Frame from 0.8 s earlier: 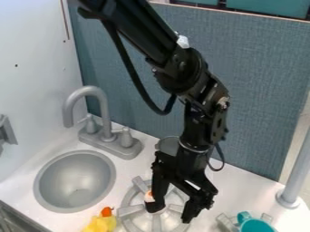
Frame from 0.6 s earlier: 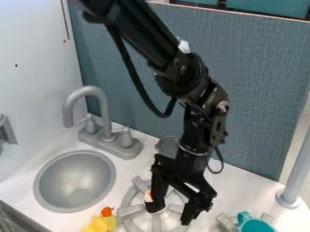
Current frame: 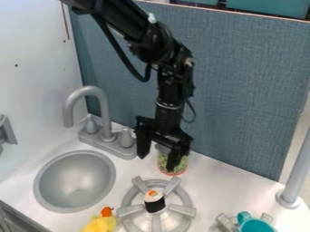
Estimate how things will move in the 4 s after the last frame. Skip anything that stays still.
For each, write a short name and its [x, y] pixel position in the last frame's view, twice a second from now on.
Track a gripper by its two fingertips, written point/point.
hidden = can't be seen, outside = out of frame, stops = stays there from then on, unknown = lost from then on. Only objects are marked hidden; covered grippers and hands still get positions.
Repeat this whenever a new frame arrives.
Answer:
green peas and carrots can: [172, 155] [172, 155] [172, 155] [172, 155] [174, 156] [192, 163] [207, 167] [219, 169] [232, 171]
black robot gripper: [141, 158]/[170, 170] [138, 141]/[165, 150] [126, 139]/[152, 147] [119, 133]/[144, 142] [125, 139]/[147, 150] [143, 155]/[165, 168] [155, 164]/[179, 179] [164, 171]/[191, 187] [173, 177]/[202, 195]

